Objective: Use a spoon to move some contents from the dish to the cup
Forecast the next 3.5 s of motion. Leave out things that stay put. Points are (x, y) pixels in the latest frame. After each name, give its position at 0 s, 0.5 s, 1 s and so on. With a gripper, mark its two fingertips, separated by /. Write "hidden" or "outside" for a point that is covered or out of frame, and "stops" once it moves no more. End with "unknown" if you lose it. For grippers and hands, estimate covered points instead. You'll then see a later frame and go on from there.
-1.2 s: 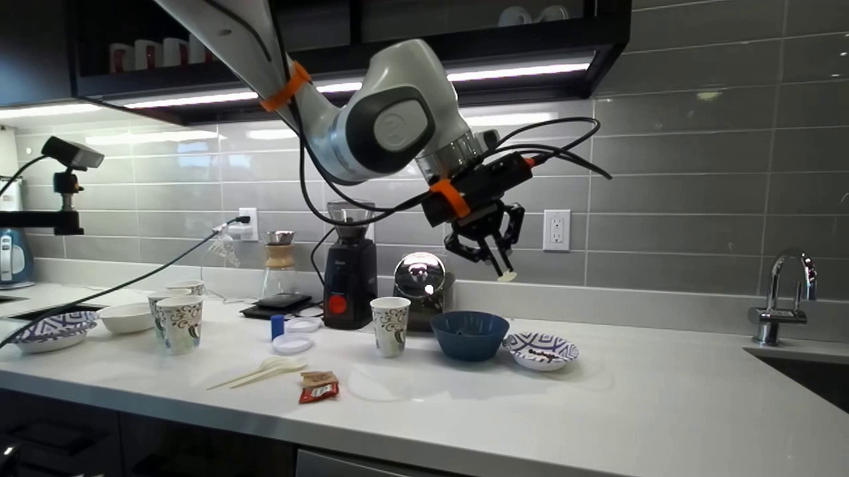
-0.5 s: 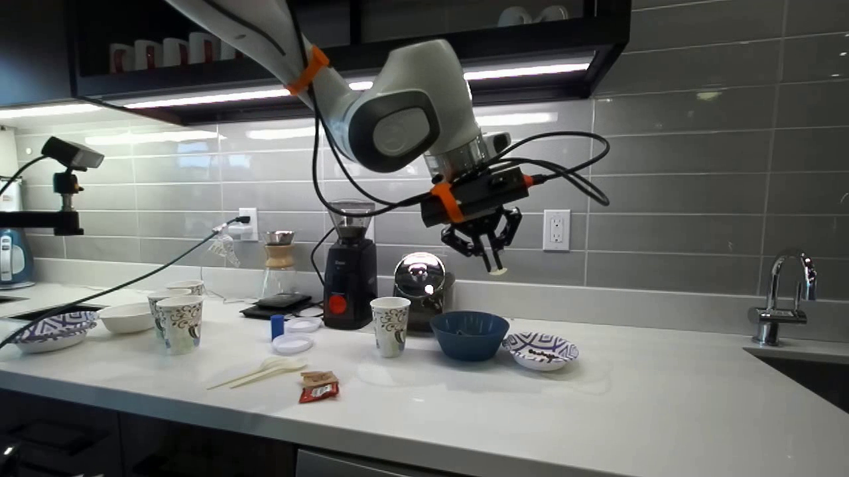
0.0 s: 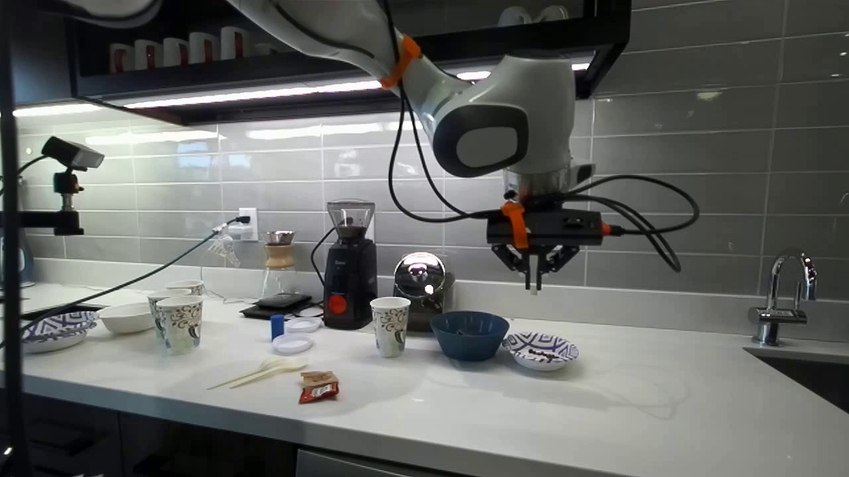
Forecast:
white plastic spoon: (533, 276) (538, 301) (542, 327) (543, 338) (544, 344) (539, 354) stops
gripper: (537, 288)/(529, 288) (545, 316)/(539, 316) (545, 337)/(538, 336) (544, 346)/(538, 345) (545, 351)/(539, 350) (551, 351)/(534, 349) (559, 325)/(518, 318) (562, 318)/(512, 303)

